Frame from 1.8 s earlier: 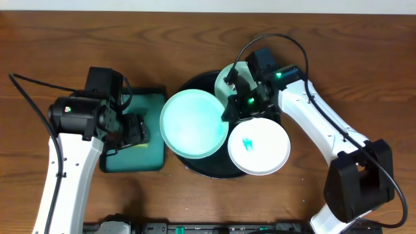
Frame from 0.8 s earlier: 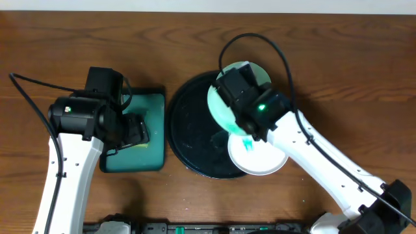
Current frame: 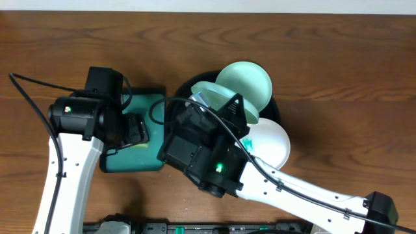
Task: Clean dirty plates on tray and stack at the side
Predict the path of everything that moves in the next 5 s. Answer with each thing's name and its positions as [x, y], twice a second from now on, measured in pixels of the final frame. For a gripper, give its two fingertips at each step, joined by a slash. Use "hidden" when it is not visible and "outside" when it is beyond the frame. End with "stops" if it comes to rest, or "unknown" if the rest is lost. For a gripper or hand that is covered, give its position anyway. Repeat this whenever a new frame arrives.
mint green plate: [225, 104] [217, 107] [214, 111] [258, 87] [316, 85] [338, 97] [341, 100] stops
mint green plate: [243, 89] [243, 89] [243, 89] [243, 89] [243, 89] [243, 89] [243, 89] [243, 89] [243, 89] [239, 92] [230, 98]
robot's right gripper: [239, 96]/[239, 96] [231, 99]/[231, 99] [228, 110]/[228, 110] [275, 85]/[275, 85] [349, 100]/[349, 100] [359, 115]/[363, 121] [335, 75]/[350, 82] [272, 79]/[282, 78] [262, 81]/[271, 80] [252, 84]/[262, 83] [256, 80]/[256, 80]

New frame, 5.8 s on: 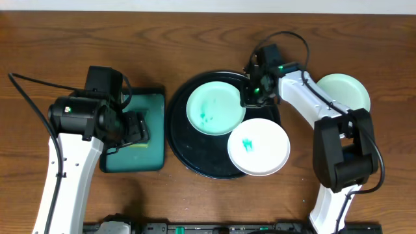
green and yellow sponge: [138, 138] [138, 138] [138, 138] [138, 138] [139, 137] [133, 108] [126, 78] [124, 77] [129, 86] [146, 133] [169, 137]
robot's left gripper: [113, 142]/[142, 133] [115, 133]/[141, 126] [129, 125]/[146, 121] [131, 130]/[144, 127] [139, 129]/[141, 129] [130, 103]/[131, 103] [118, 94]/[120, 94] [117, 94]/[119, 94] [123, 100]/[124, 100] [144, 135]/[146, 134] [168, 125]/[170, 124]

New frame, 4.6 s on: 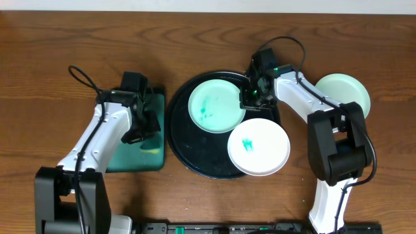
mint green plate: [217, 106] [211, 111] [207, 115] [206, 116] [206, 116] [203, 116] [201, 120] stops
white plate: [259, 147] [259, 147] [258, 147] [258, 148] [260, 147] [260, 146] [262, 142] [265, 138] stops
green and yellow sponge: [150, 144] [173, 136] [192, 129] [203, 129] [212, 125] [197, 118] [191, 125] [206, 136] [190, 132] [160, 132] [136, 136]
robot's left gripper: [148, 135]/[149, 135] [179, 118]/[180, 118] [191, 118]/[193, 117] [201, 117]/[202, 117] [217, 120]/[219, 120] [185, 106]/[187, 106] [181, 119]/[182, 119] [217, 129]/[218, 129] [195, 120]/[196, 120] [139, 117]/[141, 117] [134, 127]/[135, 127]
robot's right gripper: [243, 106]/[243, 106] [241, 106]/[241, 106] [231, 112]/[231, 112] [231, 113]/[231, 113] [232, 114]/[232, 114] [230, 115]/[230, 115] stops

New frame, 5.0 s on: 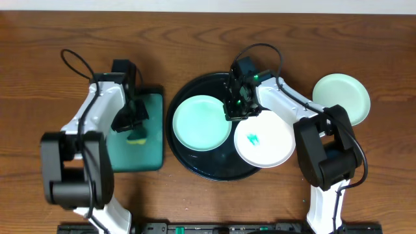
mint green plate: [202, 123] [202, 121] [202, 120] [199, 115] [210, 99] [231, 90] [237, 88] [238, 88] [238, 88] [238, 95] [239, 103]
robot's left gripper: [134, 127]/[135, 127] [130, 123]/[147, 118] [128, 129]/[156, 123] [132, 133]/[159, 126] stops
robot's right gripper: [228, 117]/[228, 117] [228, 117]/[228, 117] [226, 115]/[226, 115] [224, 115]/[224, 115] [242, 91]/[242, 91] [265, 82]/[265, 82] [263, 78]/[263, 78] [256, 76]/[256, 76] [250, 78]/[250, 78] [249, 80]/[249, 80] [250, 92]/[250, 92]

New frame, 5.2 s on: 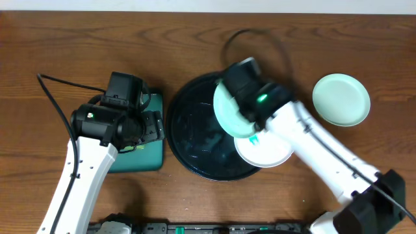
mint green plate: [239, 107] [285, 83] [333, 90] [344, 100] stops
white plate: [265, 138] [265, 138] [265, 138] [265, 138] [265, 138] [265, 138] [265, 138] [265, 138] [264, 136] [258, 132] [249, 130]
robot's right gripper: [262, 93]/[262, 93] [316, 83]/[316, 83] [363, 113]/[363, 113] [364, 111]/[369, 119] [342, 100]/[344, 102] [306, 102]/[311, 104] [295, 135]/[304, 138] [281, 145]/[297, 151] [279, 138]/[290, 143] [275, 129]/[284, 133] [276, 128]/[280, 130]

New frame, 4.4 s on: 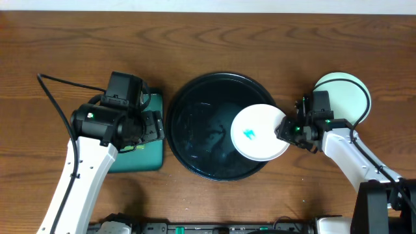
white plate: [261, 133] [249, 130] [249, 130] [249, 129] [249, 129] [249, 129] [249, 133] [247, 133] [245, 127] stops
robot's left gripper: [132, 136]/[160, 129] [132, 136]/[160, 129] [132, 136]/[160, 129] [132, 136]/[160, 129] [132, 137]/[160, 130] [132, 137]/[160, 131] [132, 137]/[160, 131] [132, 139]/[160, 132] [122, 127]/[143, 121] [126, 129]/[143, 124] [129, 132]/[143, 128]
robot's right gripper: [275, 130]/[285, 134] [277, 129]/[279, 130] [270, 123]/[275, 125] [261, 120]/[267, 121] [263, 112]/[274, 112] [264, 118]/[274, 117] [265, 132]/[275, 134] [273, 136]/[273, 136] [272, 131]/[272, 131] stops

